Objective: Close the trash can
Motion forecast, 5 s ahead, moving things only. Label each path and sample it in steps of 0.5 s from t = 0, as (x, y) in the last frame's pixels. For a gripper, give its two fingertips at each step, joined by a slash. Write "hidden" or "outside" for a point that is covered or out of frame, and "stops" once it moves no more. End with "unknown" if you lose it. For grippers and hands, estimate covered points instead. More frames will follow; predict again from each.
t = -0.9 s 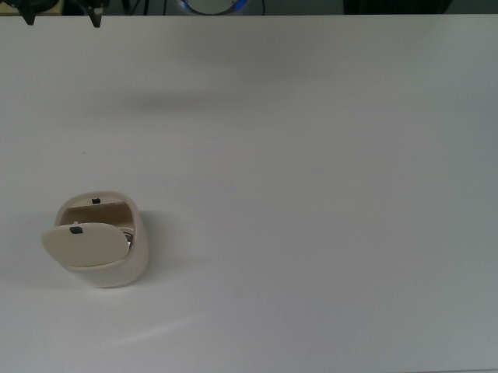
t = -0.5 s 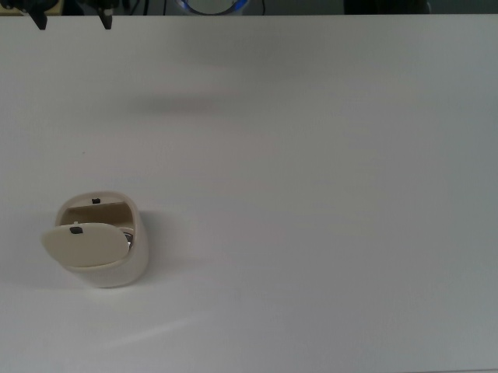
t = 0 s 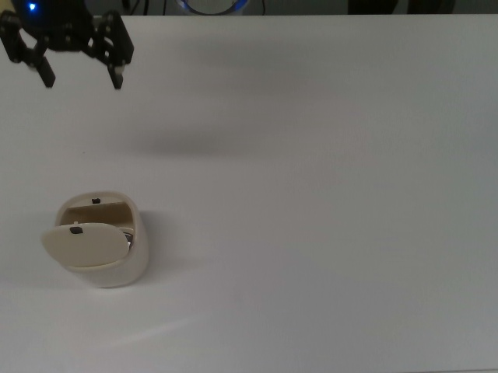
white trash can lid: (86, 245) (86, 245) (86, 245) (86, 243) (86, 237) (89, 230) (92, 228) (95, 229) stops
gripper: (54, 82)/(117, 83) (62, 158)/(115, 165) (52, 220)/(86, 227) (71, 245)/(72, 246) (81, 241)/(81, 241) (61, 206)/(62, 206) (72, 197)/(73, 197) (82, 200)/(83, 200) (87, 203)/(88, 203) (87, 203)/(88, 203) (79, 202)/(99, 204)

